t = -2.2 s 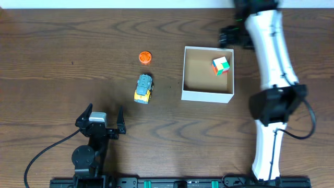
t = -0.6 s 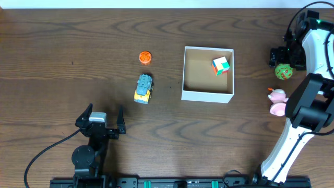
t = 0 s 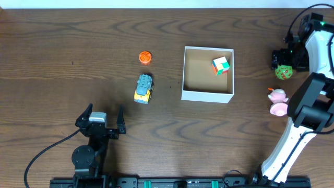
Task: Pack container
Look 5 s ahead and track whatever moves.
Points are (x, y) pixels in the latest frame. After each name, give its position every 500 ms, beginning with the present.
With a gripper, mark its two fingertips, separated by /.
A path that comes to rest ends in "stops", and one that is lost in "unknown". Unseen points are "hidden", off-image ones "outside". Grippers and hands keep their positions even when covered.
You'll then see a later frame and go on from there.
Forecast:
green patterned ball: (284, 71) (284, 71) (283, 71) (276, 64) (240, 50) (207, 43) (193, 50) (191, 53) (189, 55) (189, 57) (190, 59)
robot's right gripper: (273, 69)/(298, 72) (272, 71)/(296, 73) (276, 71)/(291, 72) (272, 63)/(284, 65) (239, 38)/(253, 36) (196, 43)/(210, 38) (187, 52)/(201, 46) (184, 55)/(198, 49) (183, 57)/(197, 50) (183, 60)/(197, 54) (182, 60)/(196, 53)

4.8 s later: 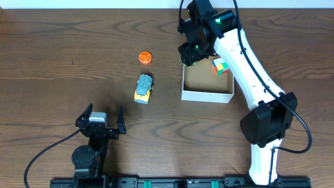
green patterned ball: (189, 58) (190, 60) (190, 61) (191, 62) (194, 61) (199, 60) (200, 68) stops
robot's right gripper: (183, 60)/(197, 54) (182, 63)/(196, 56) (182, 65)/(196, 58) (182, 65)/(196, 58) (184, 64)/(199, 56) (192, 60)/(208, 54) (192, 67)/(210, 60) (198, 55)/(223, 48) (241, 54)/(273, 50) (261, 80)/(295, 81) (255, 82)/(287, 83)

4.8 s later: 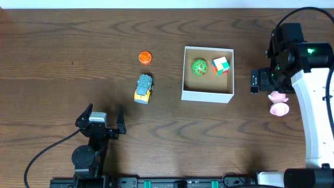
robot's right gripper: (256, 87)/(288, 88) (249, 90)/(278, 88) (244, 87)/(271, 84) (247, 90)/(274, 86) (250, 89)/(276, 88) (261, 94)/(287, 97) (264, 97)/(289, 101) (269, 98)/(292, 103) (270, 100)/(290, 104) (273, 101)/(283, 104) (276, 86)/(284, 88)

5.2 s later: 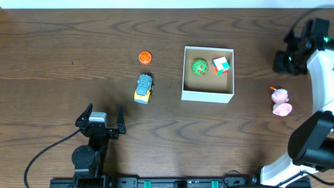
pink and white toy duck: (281, 102) (279, 102) (278, 102) (278, 102) (275, 101) (276, 101) (277, 101) (277, 101) (276, 102) (276, 102) (277, 82)
robot's right gripper: (273, 67)/(280, 68) (281, 71)/(296, 74) (270, 94)/(289, 98) (268, 101)/(284, 105) (270, 102)/(279, 104) (282, 67)/(286, 68) (282, 74)/(295, 76) (271, 95)/(288, 98) (272, 98)/(289, 101) (272, 102)/(278, 104) (280, 86)/(283, 87)

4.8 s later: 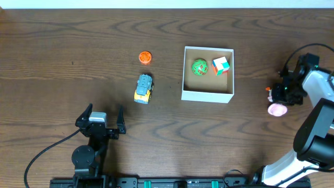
pink and white toy duck: (277, 101) (277, 54) (228, 40) (219, 50) (212, 58) (209, 60) stops
robot's right gripper: (275, 101)/(278, 102) (273, 51)/(275, 52) (225, 41)/(227, 41) (211, 57)/(219, 55) (211, 54)/(220, 51) (216, 35)/(232, 30) (239, 34)/(266, 30) (283, 40)/(312, 49) (285, 45)/(313, 55) (282, 50)/(309, 60) (282, 50)/(309, 60)

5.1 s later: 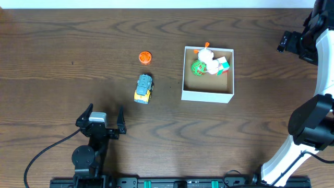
robot's left gripper: (93, 104)/(121, 107) (102, 109)/(129, 115) (101, 84)/(129, 90) (118, 74)/(143, 81) (127, 79)/(150, 85) (129, 80)/(152, 86) (131, 80)/(153, 85) (131, 80)/(153, 85) (131, 82)/(153, 87) (135, 84)/(148, 87) (136, 82)/(148, 85)

